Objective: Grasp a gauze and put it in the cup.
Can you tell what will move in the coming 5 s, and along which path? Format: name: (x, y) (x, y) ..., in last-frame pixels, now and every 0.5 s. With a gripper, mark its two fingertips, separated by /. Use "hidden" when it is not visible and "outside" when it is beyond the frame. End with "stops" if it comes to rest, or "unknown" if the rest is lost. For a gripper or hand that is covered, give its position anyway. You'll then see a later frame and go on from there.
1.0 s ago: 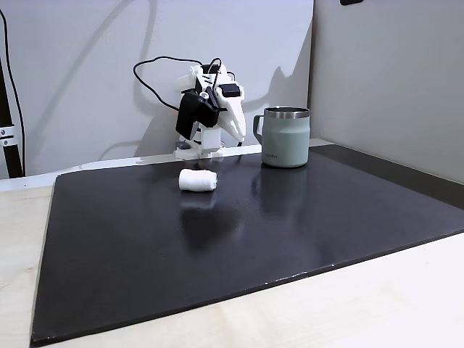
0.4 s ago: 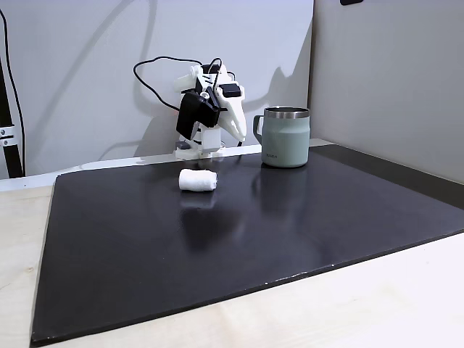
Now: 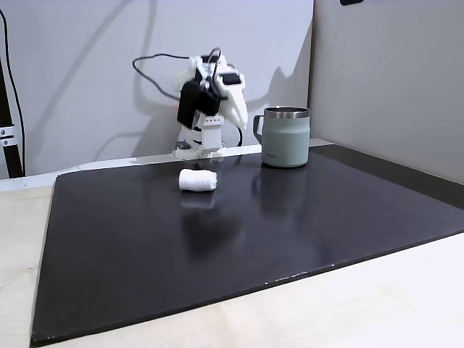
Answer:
white gauze roll: (198, 181) (198, 181) (198, 181) (198, 181) (198, 181) (198, 180) (205, 165) (218, 134) (235, 106) (276, 91) (280, 94)
white robot gripper: (244, 130)/(241, 128) (230, 113)/(226, 113) (209, 122)/(209, 120) (198, 140)/(205, 134) (188, 172)/(200, 159) (192, 187)/(200, 176) (204, 176)/(206, 169) (218, 145)/(219, 139) (237, 116)/(234, 112) (281, 99)/(273, 98) (292, 102)/(274, 101)

